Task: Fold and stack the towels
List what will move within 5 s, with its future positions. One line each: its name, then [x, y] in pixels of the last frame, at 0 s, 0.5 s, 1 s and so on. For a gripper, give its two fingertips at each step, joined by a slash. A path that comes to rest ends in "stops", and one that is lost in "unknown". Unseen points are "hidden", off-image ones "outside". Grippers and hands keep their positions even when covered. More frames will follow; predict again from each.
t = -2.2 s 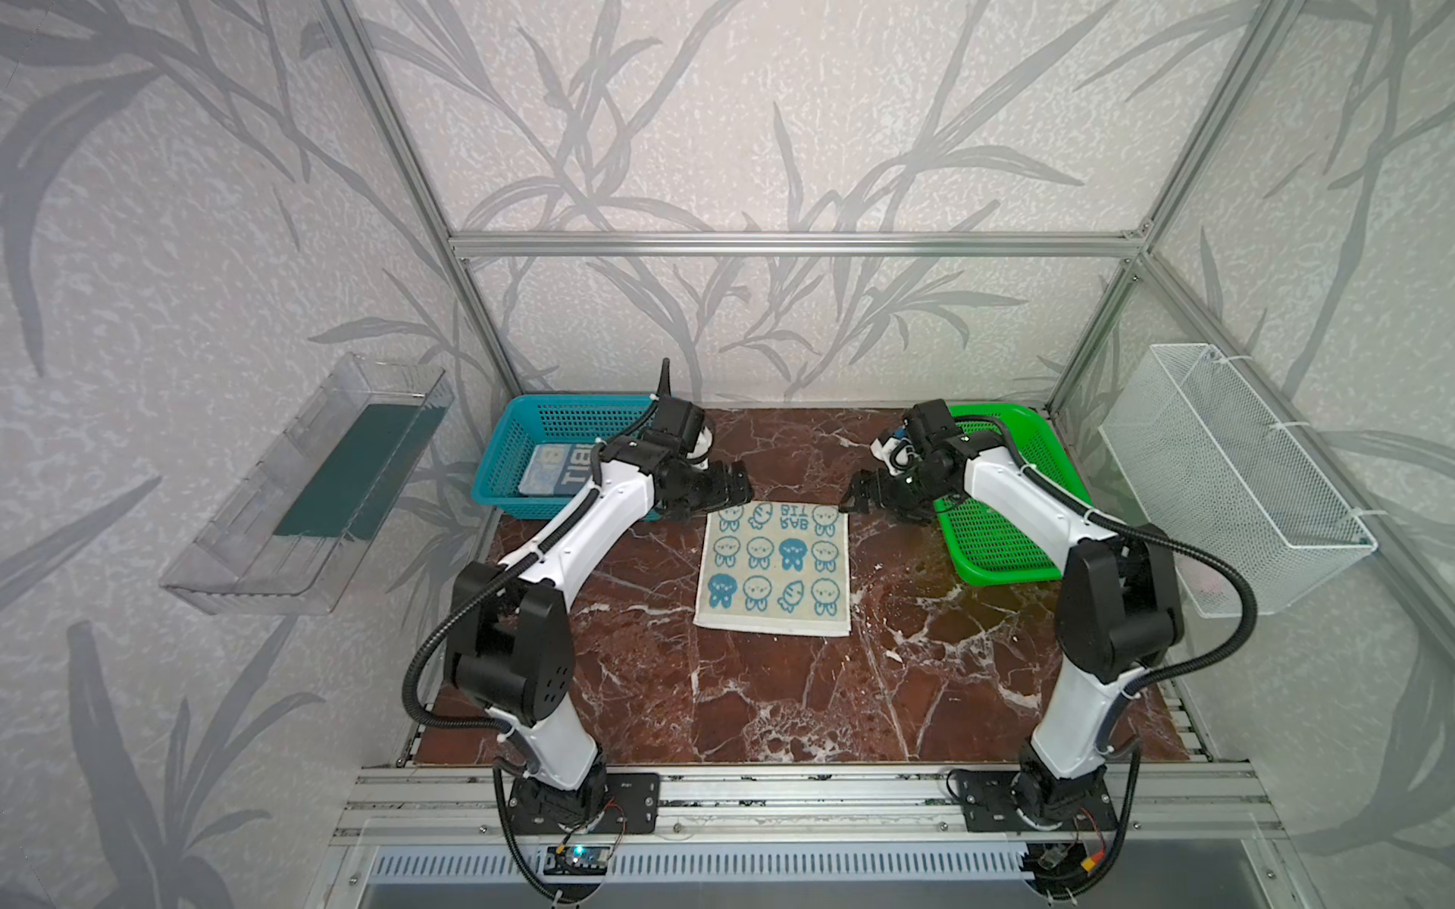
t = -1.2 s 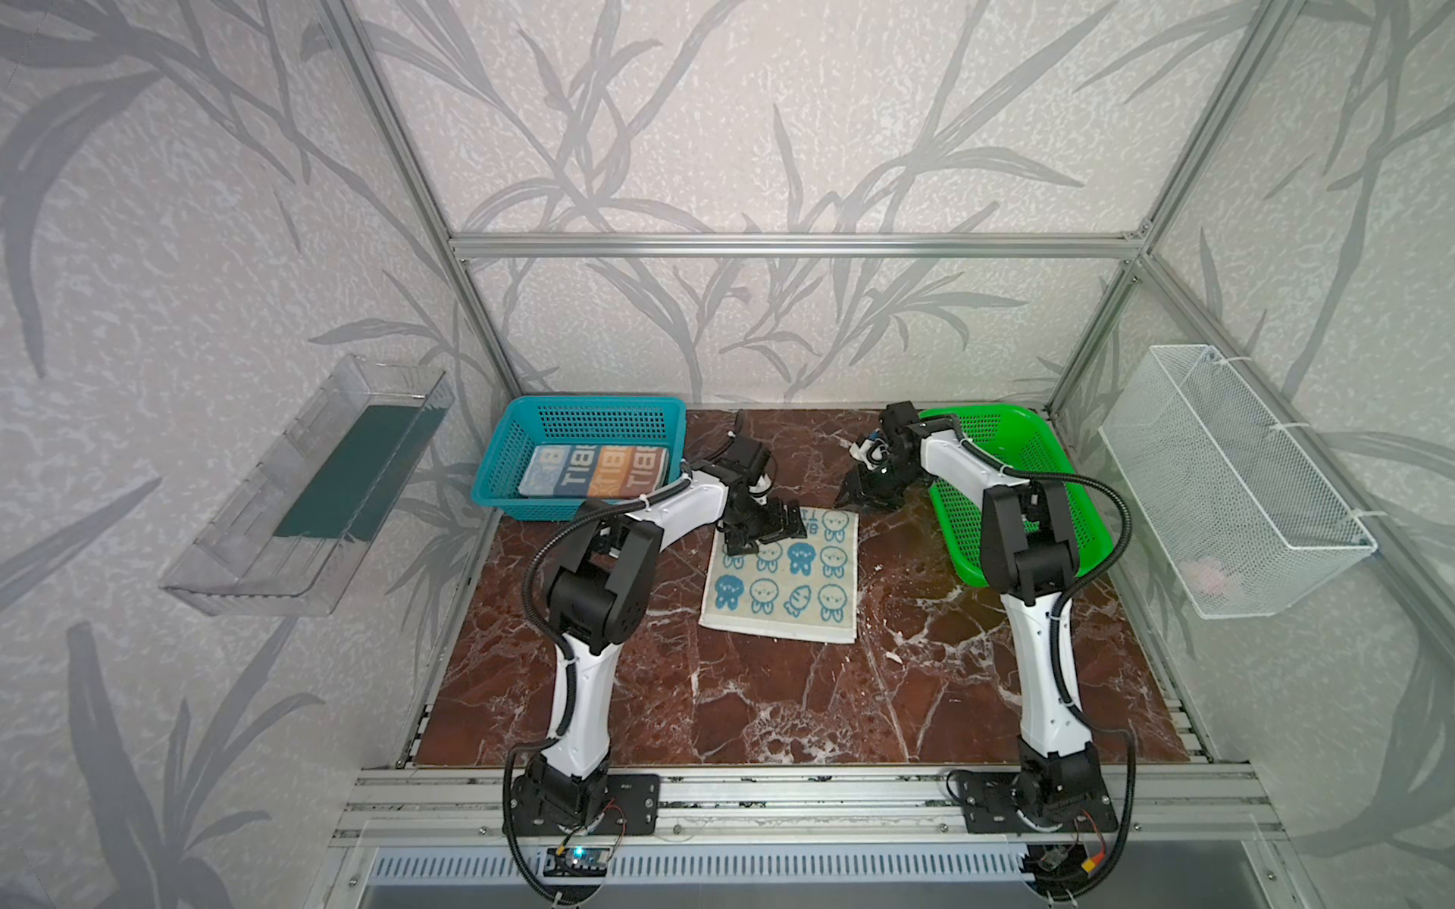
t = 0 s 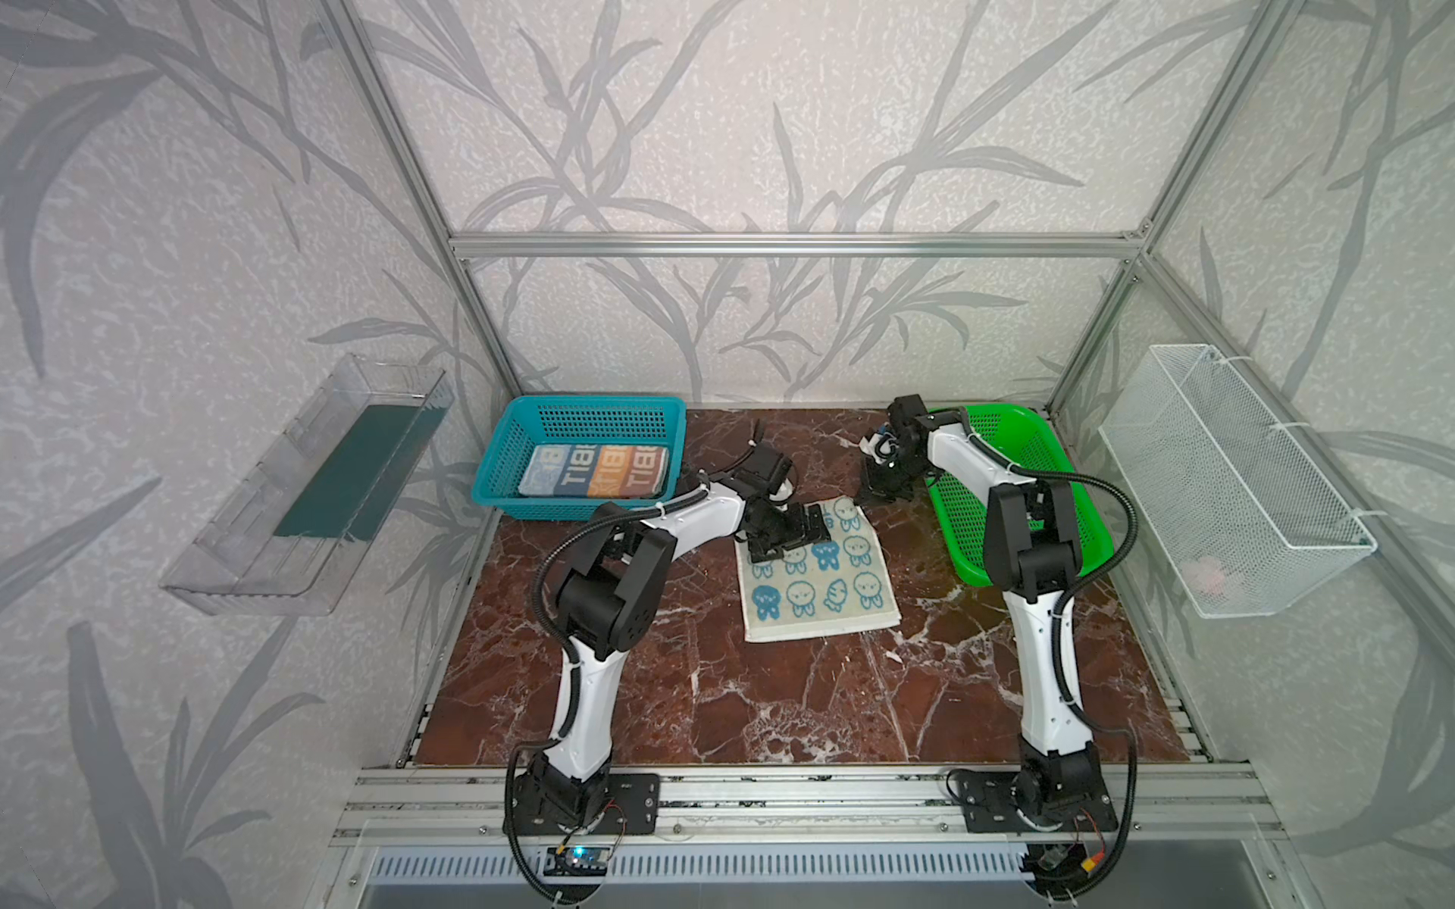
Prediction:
robot's left gripper: [785, 556]/[829, 540] [717, 509]/[761, 497] [723, 534]/[756, 528] [724, 535]/[747, 532] [731, 530]/[740, 529] [735, 501]/[735, 501] [728, 494]/[728, 494] [729, 532]/[729, 532] [732, 567]/[733, 567] [736, 590]/[736, 590] [732, 589]/[734, 589]
robot's right gripper: [855, 503]/[857, 503] [856, 496]/[858, 497] [857, 497]/[858, 497] [857, 499]/[859, 500] [857, 500]/[859, 501] [860, 485]/[862, 486] [870, 498]/[872, 498] [880, 543]/[882, 544] [884, 560]/[886, 561] [887, 575]/[889, 576] [884, 588]/[889, 589]

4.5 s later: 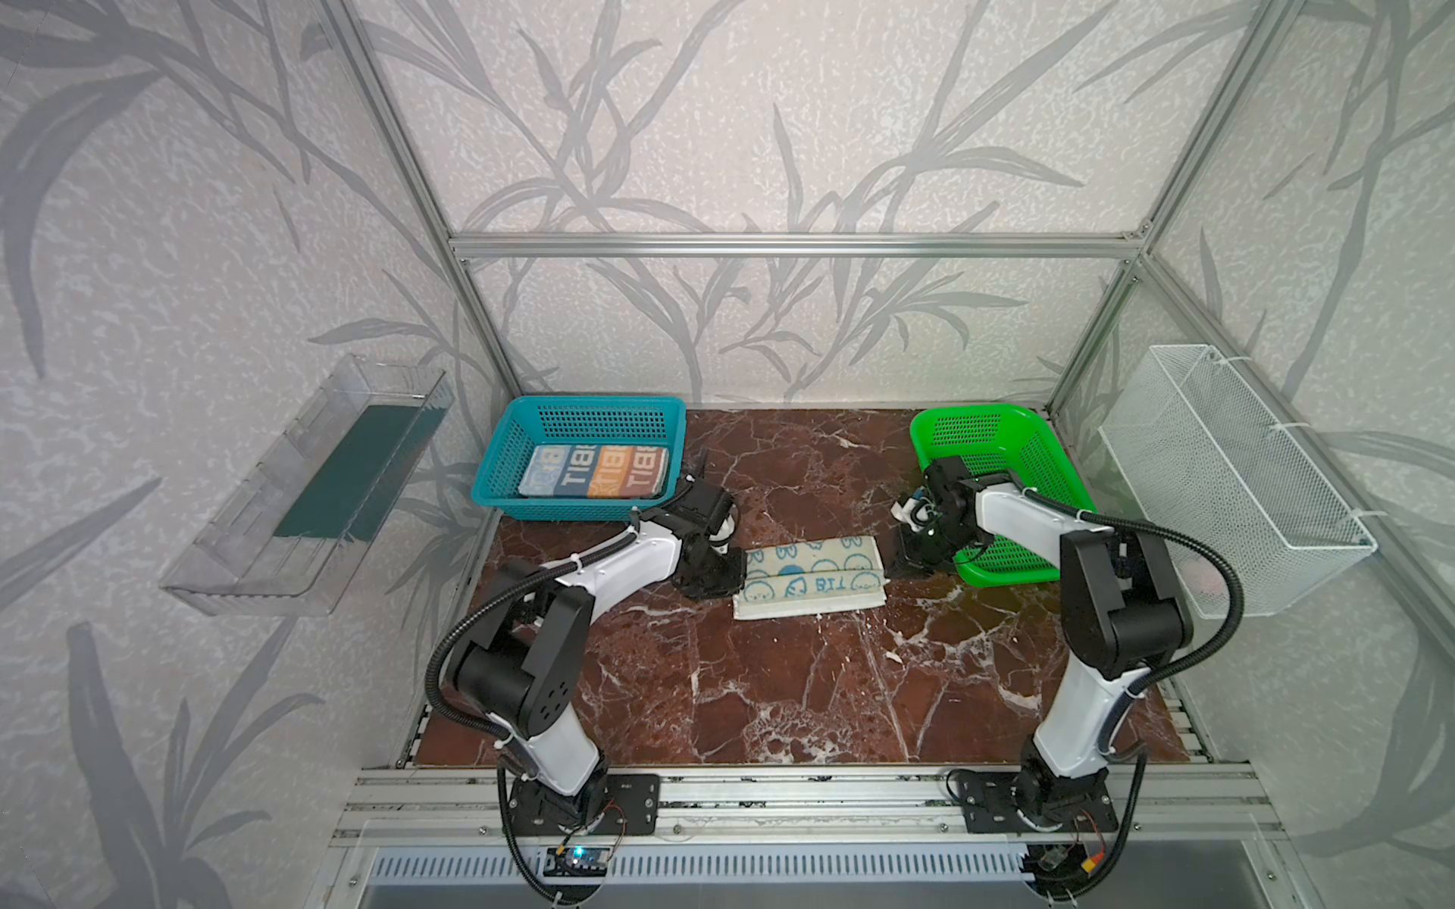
white towel with blue print: [809, 577] [808, 578] [807, 579] [807, 579] [807, 581] [805, 582] [800, 582] [788, 572] [743, 511] [694, 454] [662, 445]
robot's left gripper: [736, 590]/[736, 590] [732, 589]/[734, 589] [705, 570]/[756, 563] [733, 596]/[781, 577] [724, 575]/[775, 564] [716, 600]/[762, 596] [736, 599]/[741, 599] [729, 576]/[731, 577] [698, 474]/[699, 475] [654, 430]/[655, 431] [603, 432]/[604, 432]
robot's right gripper: [887, 575]/[889, 576] [884, 588]/[888, 589] [874, 571]/[899, 577] [831, 595]/[863, 605] [832, 574]/[873, 585] [843, 577]/[886, 589] [843, 586]/[885, 599] [840, 578]/[882, 591] [808, 504]/[847, 512] [752, 466]/[790, 467] [734, 458]/[773, 458]

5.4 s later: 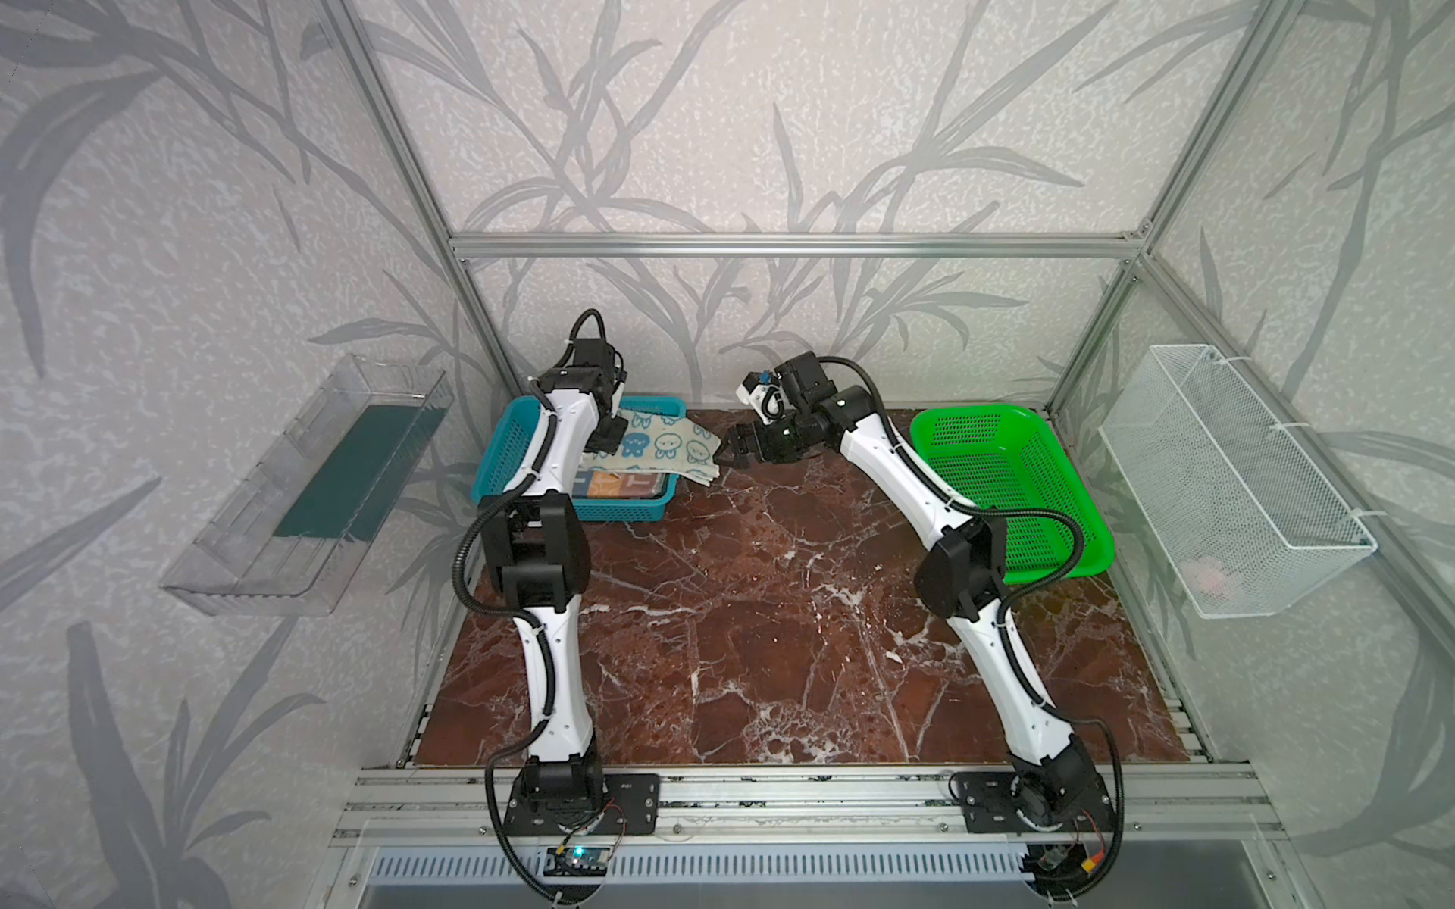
white towel with blue print: [650, 445] [620, 456] [608, 462] [604, 464] stops
green plastic basket: [1009, 491] [1009, 491] [1009, 491] [1009, 491] [1009, 491] [1009, 491] [1007, 493] [930, 484] [860, 479] [839, 479] [839, 479]
robot's left gripper: [591, 443]/[593, 443] [561, 443]/[562, 444] [554, 457]/[556, 458] [543, 457]/[545, 457] [515, 448]/[565, 461] [613, 390]/[664, 414] [744, 428]/[789, 463] [725, 461]/[774, 494] [654, 488]/[710, 510] [592, 523]/[652, 526] [547, 558]/[603, 544]
robot's right gripper: [715, 458]/[754, 455] [716, 467]/[755, 466] [718, 471]/[757, 471] [723, 476]/[762, 475] [749, 470]/[792, 464] [900, 474]/[958, 469] [932, 536]/[957, 535] [870, 524]/[879, 523] [753, 518]/[786, 518] [837, 470]/[896, 468] [941, 552]/[1001, 552]

